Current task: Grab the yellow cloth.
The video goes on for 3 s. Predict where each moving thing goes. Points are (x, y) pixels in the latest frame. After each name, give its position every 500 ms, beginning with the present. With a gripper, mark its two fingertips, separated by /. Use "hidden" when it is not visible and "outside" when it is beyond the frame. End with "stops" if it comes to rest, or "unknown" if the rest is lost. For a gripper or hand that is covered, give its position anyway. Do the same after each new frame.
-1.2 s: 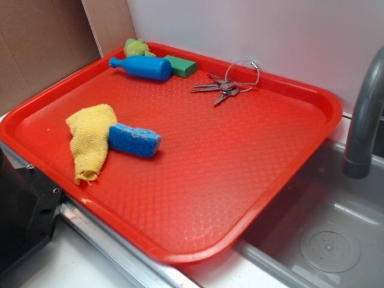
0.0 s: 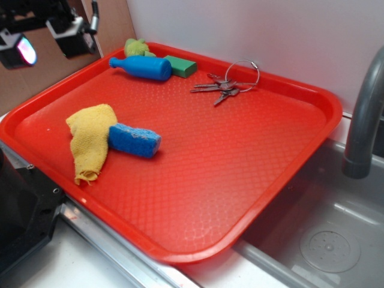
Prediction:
yellow cloth: (91, 140) (91, 141) (90, 144) (72, 119) (43, 74) hidden (2, 4)
blue sponge: (134, 141) (134, 142) (133, 143) (121, 135) (100, 121) (122, 155) (122, 155)
robot's right gripper: (34, 66)/(82, 57) (65, 108)/(109, 101) (83, 135)/(122, 133) (91, 131)/(110, 131) (69, 53)/(81, 57) outside outside

